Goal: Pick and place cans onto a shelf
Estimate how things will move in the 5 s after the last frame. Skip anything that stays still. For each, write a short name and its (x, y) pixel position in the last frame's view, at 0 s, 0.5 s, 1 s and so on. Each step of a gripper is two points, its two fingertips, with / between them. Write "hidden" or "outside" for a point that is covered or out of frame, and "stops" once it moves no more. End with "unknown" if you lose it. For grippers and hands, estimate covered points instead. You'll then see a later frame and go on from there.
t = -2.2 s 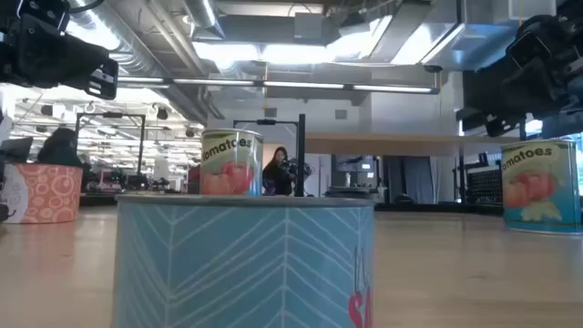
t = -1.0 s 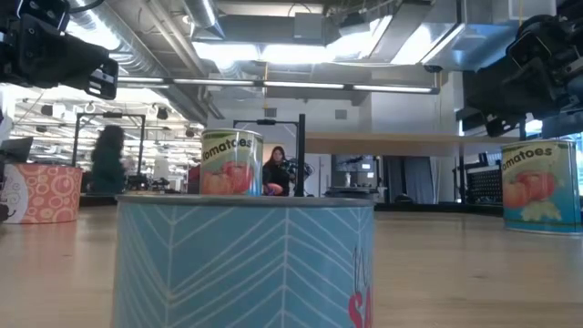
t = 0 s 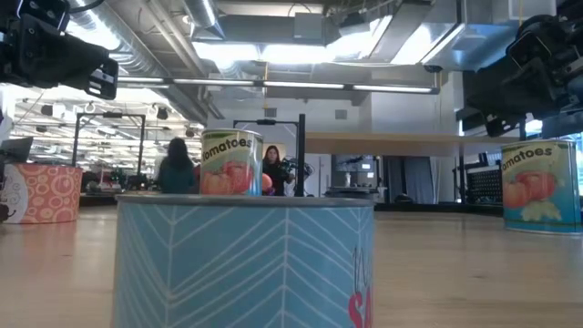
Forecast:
robot's left gripper: (104, 56)/(104, 56) (104, 56)/(104, 56) (104, 56)/(104, 56) (143, 49)/(143, 49) (146, 23)/(146, 23) (153, 30)/(153, 30) (160, 13)/(160, 13) (171, 9)/(171, 9) (155, 41)/(155, 41) (134, 81)/(139, 81) (174, 117)/(177, 117)
robot's right gripper: (468, 101)/(467, 102) (468, 101)/(467, 102) (468, 101)/(467, 102) (468, 101)/(467, 102) (468, 101)/(467, 102) (463, 56)/(463, 56) (468, 16)/(468, 16) outside outside stops

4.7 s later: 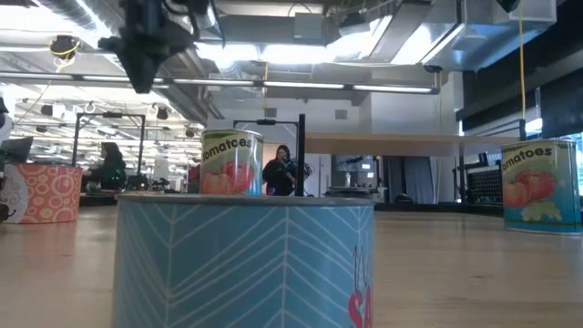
yellow and green corn can: hidden hidden hidden hidden hidden hidden hidden hidden (283, 58) (320, 78) (317, 104)
robot's left gripper: (142, 96)/(146, 96) (202, 127)/(203, 126) (208, 151)/(206, 151) (211, 157)/(209, 157) (215, 158)/(213, 159) (215, 168)/(212, 169) (213, 163)/(213, 163) (243, 83)/(243, 83) (274, 33)/(274, 33) (310, 64)/(310, 64) (307, 82)/(307, 82)

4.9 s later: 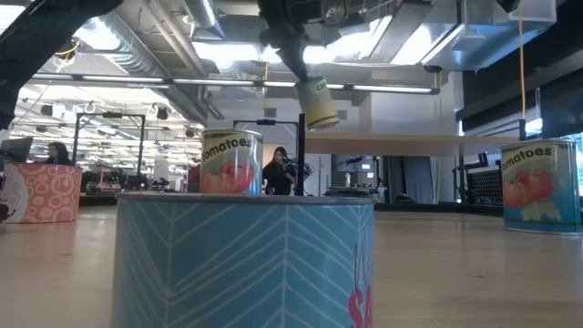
yellow and green corn can: (317, 104) (319, 106) (324, 106) (324, 108) (323, 109) (323, 109) (323, 109) (323, 109) (322, 111) (322, 114) (322, 117)
robot's left gripper: (307, 80)/(307, 80) (308, 86)/(308, 86) (314, 83)/(314, 83) (316, 82)/(315, 82) (315, 59)/(315, 59) (291, 20)/(291, 20) outside outside outside outside outside
robot's right gripper: outside outside outside outside outside outside (357, 27)/(357, 27) (325, 96)/(325, 96) (322, 108)/(322, 108) (323, 109)/(324, 109) (323, 112)/(324, 112)

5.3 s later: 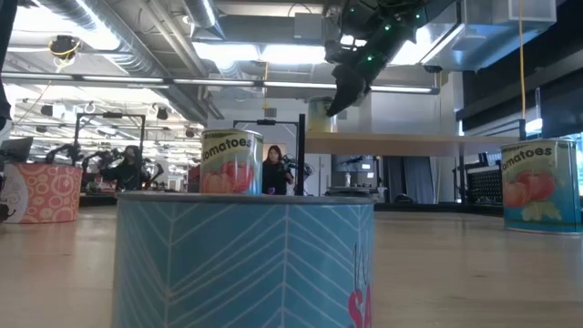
robot's right gripper: (328, 116)/(329, 116) (324, 110)/(324, 110) (322, 110)/(322, 110) (345, 58)/(345, 59) (376, 13)/(375, 14) (429, 5)/(424, 14) (526, 26)/(514, 39) (564, 109)/(551, 118) (549, 131)/(539, 138) (537, 135)/(530, 140) (538, 148)/(534, 154)

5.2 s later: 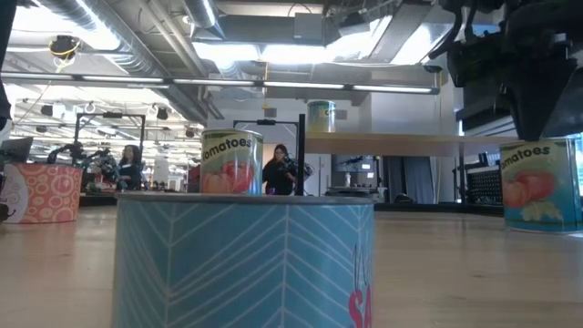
tomato can: (541, 186) (534, 186) (523, 185) (505, 182) (503, 184) stops
robot's right gripper: (536, 151)/(533, 156) (531, 155)/(531, 155) (514, 143)/(514, 143) (508, 139)/(508, 139) (504, 143)/(504, 144) (506, 142)/(505, 143) (495, 113)/(494, 115) (498, 128)/(497, 132) (500, 144)/(499, 147) (502, 130)/(501, 133) (493, 132)/(492, 135)

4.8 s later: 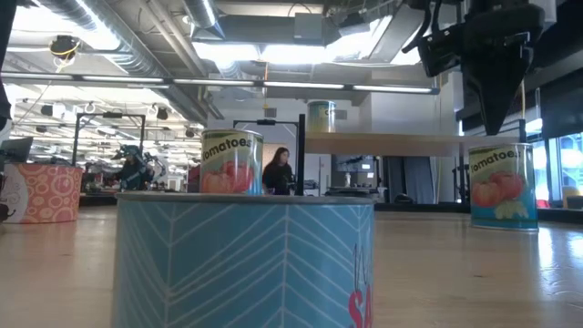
tomato can: (503, 187) (503, 187) (503, 187) (503, 187) (499, 185) (491, 162) (470, 114) (423, 81) (371, 82) (352, 104) (350, 108)
robot's right gripper: (493, 132)/(492, 135) (493, 133)/(492, 136) (493, 144)/(492, 146) (496, 154)/(495, 156) (490, 157)/(490, 157) (487, 130)/(487, 130) (474, 72)/(474, 72) (423, 47)/(423, 47) (372, 55)/(372, 55) (348, 80)/(348, 80) (348, 84)/(348, 84)

